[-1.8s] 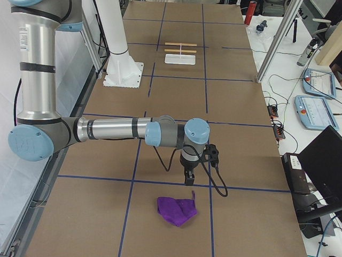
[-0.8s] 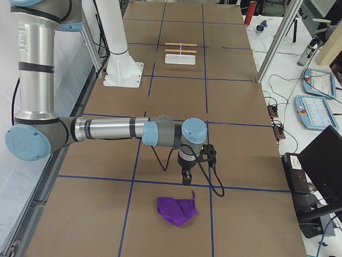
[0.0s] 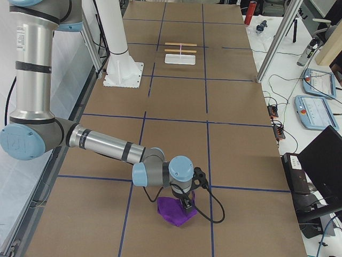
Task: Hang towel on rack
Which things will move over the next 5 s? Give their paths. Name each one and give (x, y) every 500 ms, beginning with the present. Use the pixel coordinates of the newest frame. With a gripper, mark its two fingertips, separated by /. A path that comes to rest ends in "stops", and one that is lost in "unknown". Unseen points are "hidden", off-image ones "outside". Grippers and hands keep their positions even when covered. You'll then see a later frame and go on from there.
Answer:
purple towel: (177, 210) (177, 211) (177, 212) (184, 200) (198, 171) (210, 141) (208, 105) (203, 87) (198, 73) (194, 66) (192, 64)
robot's left gripper: outside outside outside outside outside outside (208, 8)/(205, 11) (204, 25)/(205, 26) (199, 39)/(205, 40) (197, 50)/(205, 51) (193, 55)/(201, 56)
robot's right gripper: (177, 190)/(185, 208) (170, 207)/(178, 225) (170, 218)/(174, 226) (187, 214)/(187, 214) (206, 181)/(206, 181) (214, 129)/(215, 129) (210, 93)/(210, 93) (204, 73)/(204, 73) (197, 62)/(197, 62) (192, 56)/(192, 56) (191, 53)/(191, 53)

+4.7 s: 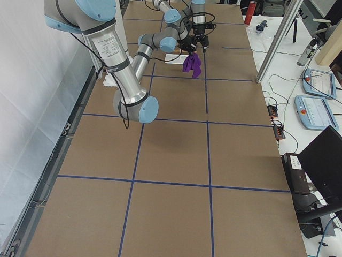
purple towel: (192, 64) (192, 64) (191, 63) (190, 63) (190, 63) (189, 63) (188, 63) (188, 58) (189, 51) stops
robot's left gripper: (196, 52)/(204, 53) (192, 56)/(200, 57) (192, 58)/(196, 59) (196, 58)/(196, 58) (198, 56)/(198, 56) (196, 53)/(196, 53) (192, 48)/(192, 48) (191, 41)/(191, 41) (191, 39)/(191, 39) stops
robot's right gripper: (191, 55)/(192, 55) (190, 53)/(190, 53) (190, 52)/(190, 52) (189, 53)/(189, 53) (187, 55)/(187, 55) (182, 57)/(189, 59) (185, 66)/(196, 72) (194, 83)/(206, 90) (202, 99)/(216, 106) (205, 107)/(219, 114) (205, 112)/(219, 120)

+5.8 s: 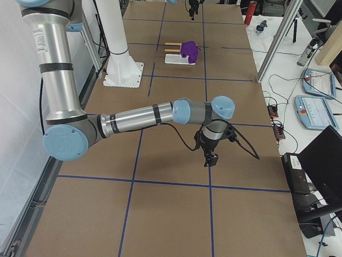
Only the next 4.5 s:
robot's left gripper: (197, 15)/(194, 21) (198, 0)/(194, 6) outside/(190, 0) outside outside stops
robot's right gripper: (197, 149)/(206, 165) (181, 169)/(187, 187) (177, 174)/(178, 194) (180, 174)/(180, 194) (182, 173)/(182, 193) (183, 172)/(184, 192) (184, 172)/(185, 192) (184, 171)/(185, 190) (186, 169)/(188, 189) (186, 168)/(188, 188)

